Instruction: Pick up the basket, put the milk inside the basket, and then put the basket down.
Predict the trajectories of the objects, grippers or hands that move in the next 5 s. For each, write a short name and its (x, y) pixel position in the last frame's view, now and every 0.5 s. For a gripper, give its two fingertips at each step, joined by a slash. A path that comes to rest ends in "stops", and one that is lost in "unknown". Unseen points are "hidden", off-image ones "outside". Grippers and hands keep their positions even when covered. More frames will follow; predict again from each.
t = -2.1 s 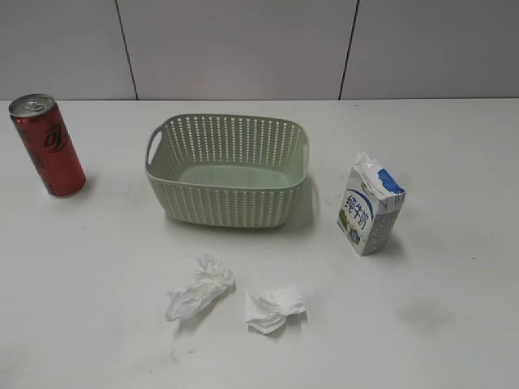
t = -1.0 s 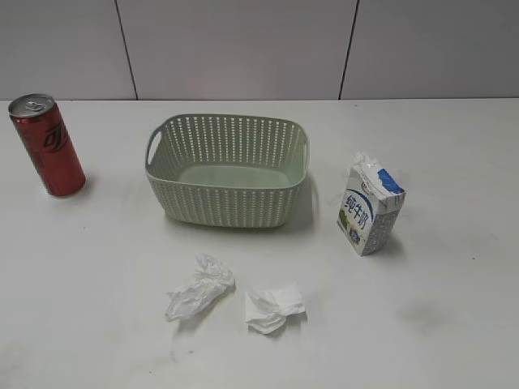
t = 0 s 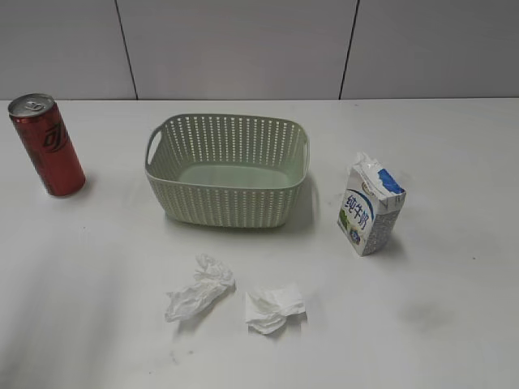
green plastic basket: (227, 170) (227, 170) (227, 170) (221, 170) (213, 142) (209, 133) stops
white and blue milk carton: (371, 208) (371, 208) (371, 208) (371, 208) (371, 208) (371, 208) (371, 208) (371, 208) (370, 208) (370, 189) (362, 96)
left gripper: outside (90, 87)/(145, 92) (133, 155)/(176, 159) (146, 157)/(163, 161) (133, 128)/(151, 134) (128, 120)/(146, 127) stops
right gripper: outside outside outside outside outside outside outside outside (356, 220)/(384, 211) (364, 202)/(390, 191) (357, 109)/(381, 97)

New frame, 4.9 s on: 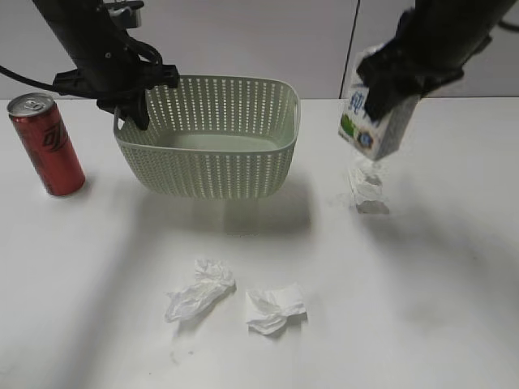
green plastic basket: (208, 136) (208, 136) (208, 140) (207, 142) (211, 150) (215, 161) (218, 171) (220, 176) stops
white and blue milk carton: (378, 105) (279, 50) (244, 135) (244, 136) (247, 142) (251, 153) (252, 165) (253, 170) stops
left gripper: (125, 122)/(144, 130) (125, 122)/(144, 130) (125, 123)/(144, 130) (124, 125)/(143, 132) (129, 132)/(147, 140) (129, 137)/(157, 141) (122, 137)/(166, 135) (88, 81)/(150, 82) outside outside outside
right gripper: (373, 119)/(397, 107) (274, 58)/(298, 44) (238, 131)/(261, 118) outside (496, 106)/(517, 97) outside outside outside outside outside outside

